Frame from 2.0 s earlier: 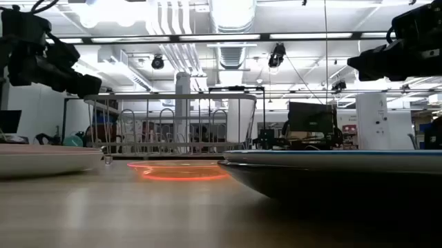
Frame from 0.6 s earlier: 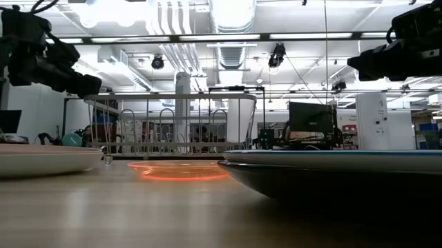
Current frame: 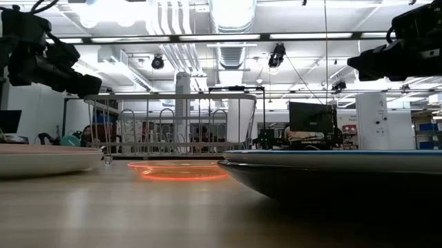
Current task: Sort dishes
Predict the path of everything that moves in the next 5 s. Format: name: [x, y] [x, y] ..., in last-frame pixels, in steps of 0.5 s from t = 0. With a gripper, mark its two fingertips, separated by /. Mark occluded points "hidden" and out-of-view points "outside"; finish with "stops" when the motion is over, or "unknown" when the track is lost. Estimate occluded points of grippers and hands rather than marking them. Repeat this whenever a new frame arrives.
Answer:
robot's left gripper: [84, 86]/[84, 86] [84, 86]/[84, 86] [84, 86]/[84, 86] [84, 85]/[84, 85] [90, 85]/[90, 85] [113, 40]/[113, 40] outside outside outside [160, 7]/[160, 7] [167, 12]/[167, 12]
robot's right gripper: [348, 63]/[348, 63] [348, 63]/[348, 63] [348, 63]/[348, 63] [348, 63]/[348, 63] [348, 58]/[348, 58] [346, 53]/[346, 53] [341, 58]/[340, 58] [340, 58]/[340, 58] [336, 57]/[336, 57] [338, 80]/[338, 80] [347, 107]/[348, 107]

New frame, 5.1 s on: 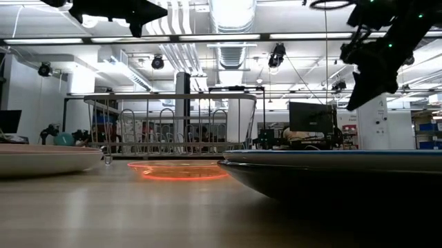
blue plate: hidden hidden hidden hidden hidden [390, 150] hidden [365, 140] [342, 121] [328, 112] hidden
robot's left gripper: [168, 13]/[168, 13] [170, 6]/[170, 6] outside [169, 1]/[169, 1] [169, 5]/[169, 5] [169, 7]/[169, 7] stops
robot's right gripper: [349, 113]/[349, 113] [347, 125]/[348, 126] [330, 106]/[327, 108] [340, 145]/[336, 144] [343, 160]/[337, 159] [339, 165]/[335, 164] [335, 158]/[335, 158] [322, 113]/[322, 113] [318, 63]/[318, 63] [319, 48]/[319, 48] [327, 122]/[327, 122]

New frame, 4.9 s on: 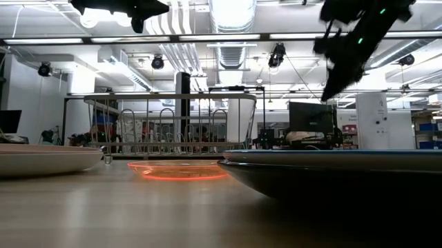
robot's right gripper: [323, 108]/[323, 108] [326, 151]/[326, 151] [333, 166]/[333, 166] [370, 164]/[370, 164] [325, 118]/[325, 118] [326, 138]/[328, 138] [324, 150]/[321, 148] [326, 157]/[320, 155] [328, 166]/[323, 166] [326, 167]/[324, 167] [320, 146]/[320, 146]

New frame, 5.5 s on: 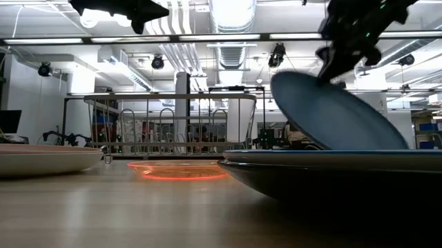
blue plate: [339, 118] [344, 50] [396, 3] [367, 2] [245, 0] [208, 25] [177, 45] [155, 60] [146, 76] [145, 80] [144, 83]
robot's left gripper: [169, 12]/[169, 12] [170, 9]/[170, 9] [173, 3]/[173, 3] outside outside outside outside outside outside outside outside
robot's right gripper: [315, 81]/[315, 81] [317, 11]/[317, 12] outside outside outside outside [195, 2]/[195, 2] [173, 26]/[173, 26] [165, 31]/[165, 31] [164, 38]/[164, 38] [159, 42]/[159, 42]

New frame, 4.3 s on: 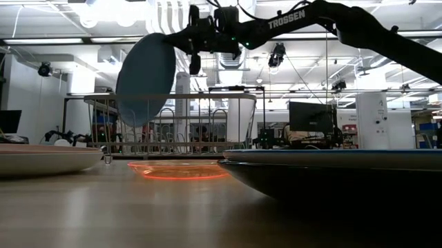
blue plate: [146, 80] [144, 79] [143, 88] [141, 96] [140, 104] [138, 105] [125, 107] [117, 109] stops
robot's right gripper: [164, 37]/[164, 37] [162, 36]/[162, 36] [158, 44]/[158, 44] [157, 52]/[157, 52] [157, 57]/[157, 57] [156, 60]/[156, 57] [156, 63]/[155, 54] [156, 62]/[155, 54] [175, 23]/[177, 19] outside outside

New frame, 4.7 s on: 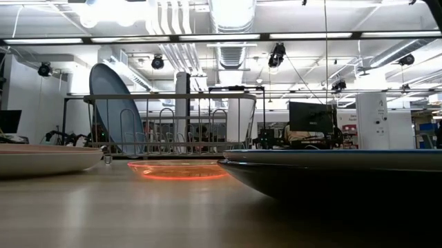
white plate with blue rim: [359, 161] [359, 161] [359, 161] [359, 161] [359, 161] [359, 161] [359, 161] [359, 160] [360, 157] [354, 146] [338, 132]
robot's left gripper: outside outside outside outside outside outside outside outside outside outside [212, 23]/[212, 23]
robot's right gripper: outside outside [291, 10]/[291, 10] [335, 79]/[335, 79] [336, 97]/[332, 102] [332, 126]/[322, 132] [317, 146]/[306, 152] [317, 156]/[309, 160] [308, 154]/[308, 155] [303, 127]/[303, 127] [290, 103]/[290, 103]

